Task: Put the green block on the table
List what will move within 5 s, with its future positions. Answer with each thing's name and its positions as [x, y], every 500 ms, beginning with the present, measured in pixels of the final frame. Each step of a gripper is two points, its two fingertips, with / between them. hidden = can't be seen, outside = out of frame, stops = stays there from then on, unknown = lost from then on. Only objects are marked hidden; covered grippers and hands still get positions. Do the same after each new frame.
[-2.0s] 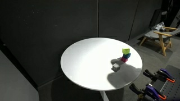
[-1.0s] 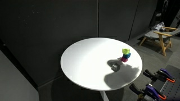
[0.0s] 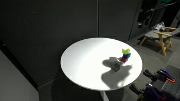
gripper: [147, 25]/[141, 29] [143, 30]/[137, 33] [142, 32]/[135, 35] [143, 34]/[134, 38] [140, 37]/[132, 40] [137, 39]/[129, 41] [137, 39]/[129, 41] [137, 39]/[129, 41] [135, 39]/[127, 41] [133, 40]/[125, 42] [131, 43]/[123, 46]

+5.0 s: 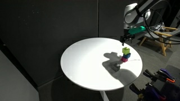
green block: [126, 51] [126, 51] [126, 51] [126, 51] [126, 51] [126, 49] [126, 47] [125, 44] [123, 43] [121, 44] [120, 46]
gripper: [131, 43]/[123, 46] [130, 46]/[122, 48] [129, 47]/[122, 49] [130, 48]/[123, 51] [128, 50]/[124, 51] [128, 49]/[124, 50] [128, 46]/[124, 47] [127, 43]/[123, 44] [125, 42]/[121, 44] [122, 44]/[119, 45] [121, 44]/[118, 46]

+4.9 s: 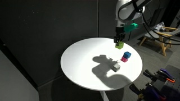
green block: [120, 45] [120, 48] [121, 51] [122, 54] [122, 57] [122, 59] [121, 62] stops
gripper: [121, 44]/[118, 46] [121, 46]/[118, 48] [122, 49]/[119, 51] [123, 53]/[120, 55] [123, 56]/[120, 58] [123, 57]/[120, 59] [124, 57]/[119, 60] [125, 56]/[119, 60] [126, 56]/[120, 59] [127, 54]/[120, 57] [127, 49]/[120, 52]

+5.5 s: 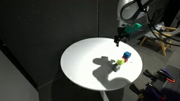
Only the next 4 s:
gripper: [125, 43]/[118, 46] [125, 39]/[117, 42] [127, 36]/[119, 38] [133, 34]/[125, 36] [139, 30]/[130, 33] [142, 28]/[134, 31] [144, 27]/[136, 29] stops

